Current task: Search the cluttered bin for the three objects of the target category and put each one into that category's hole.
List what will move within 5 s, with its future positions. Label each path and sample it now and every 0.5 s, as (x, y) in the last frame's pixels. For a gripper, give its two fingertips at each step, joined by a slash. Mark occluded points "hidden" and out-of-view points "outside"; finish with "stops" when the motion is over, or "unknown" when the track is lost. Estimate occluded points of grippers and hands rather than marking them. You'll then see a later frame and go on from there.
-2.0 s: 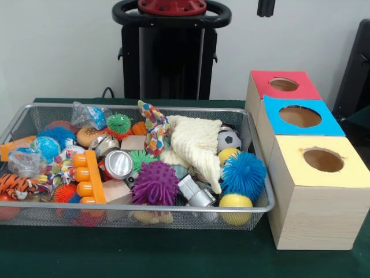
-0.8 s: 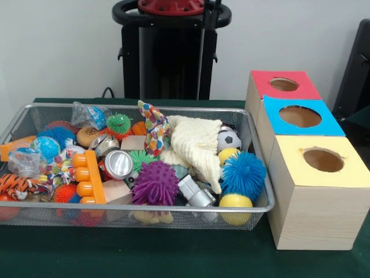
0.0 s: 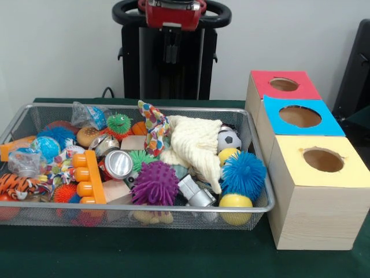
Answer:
gripper: (168, 61)/(168, 61) (140, 58)/(140, 58) (108, 44)/(107, 44) (117, 47)/(96, 46) (115, 49)/(93, 48) (110, 48)/(88, 48) (138, 63)/(119, 66) (148, 67)/(130, 71) (138, 69)/(119, 72) (128, 81)/(109, 86) (119, 95)/(99, 101)

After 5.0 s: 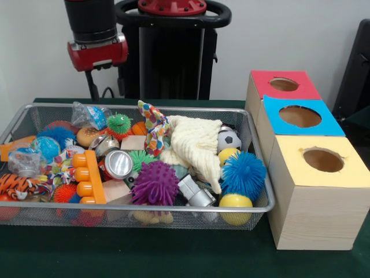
gripper: (120, 95)/(100, 100) (102, 100)/(81, 105) (94, 109)/(73, 113) (104, 124)/(83, 129) (120, 133)/(100, 139) (121, 127)/(102, 134) (118, 124)/(99, 131) (112, 118)/(94, 125) (109, 112)/(90, 118) (105, 113)/(87, 119) (96, 115)/(78, 121)

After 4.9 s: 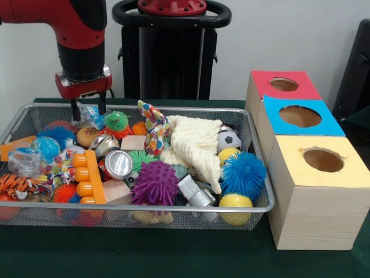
crushed plastic bottle with blue label: (92, 117) (91, 116) (91, 116) (91, 116) (94, 117) (99, 118) (103, 118) (99, 115) (97, 119) stops
gripper: (96, 115)/(78, 121) (86, 113)/(68, 119) (88, 111)/(71, 118) (89, 111)/(71, 118) (90, 111)/(74, 117) (84, 114)/(83, 114) (85, 113)/(85, 113) (95, 96)/(95, 96) (93, 78)/(93, 78) (92, 76)/(92, 76) (111, 91)/(111, 91)

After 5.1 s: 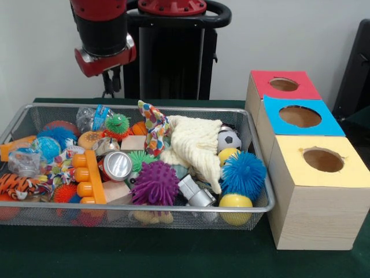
crushed plastic bottle with blue label: (97, 120) (97, 120) (97, 120) (97, 120) (97, 120) (97, 120) (97, 120) (96, 120) (92, 123) (88, 126) (87, 127)
gripper: (110, 91)/(110, 91) (118, 104)/(118, 104) (125, 103)/(109, 111) (123, 104)/(107, 112) (118, 106)/(103, 114) (117, 107)/(101, 115) (115, 107)/(99, 116) (105, 111)/(89, 119) (95, 117)/(79, 124) (91, 122)/(75, 130) (88, 126)/(84, 128)

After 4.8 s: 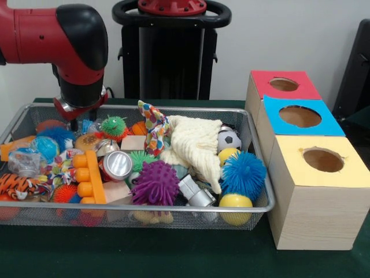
crushed plastic bottle with blue label: (88, 127) (86, 128) (86, 124) (85, 116) (97, 98) (125, 80) (159, 69) (206, 71) (253, 78) (278, 88) (284, 99)
gripper: (91, 122)/(75, 131) (87, 128)/(87, 128) (87, 128)/(87, 128) (83, 111)/(83, 111) (90, 93)/(90, 93) (123, 75)/(123, 75) (151, 57)/(151, 57) (201, 61)/(201, 61) (251, 67)/(251, 67) (280, 79)/(280, 79) (285, 89)/(285, 89)

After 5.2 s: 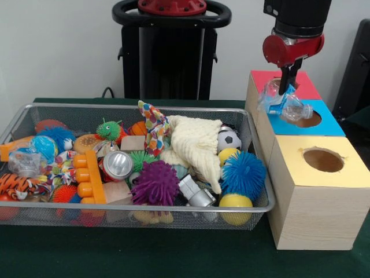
crushed plastic bottle with blue label: (284, 104) (285, 111) (284, 113) (285, 116) (286, 120) (287, 123) (290, 122) (293, 117) (289, 108) stops
gripper: (284, 94)/(284, 94) (279, 104)/(279, 104) (278, 107)/(278, 107) (278, 108)/(278, 108) (277, 124)/(277, 124) (278, 131)/(278, 131) (281, 131)/(281, 131) (287, 124)/(287, 124) (283, 110)/(283, 110) (285, 107)/(285, 107) (289, 108)/(289, 108)

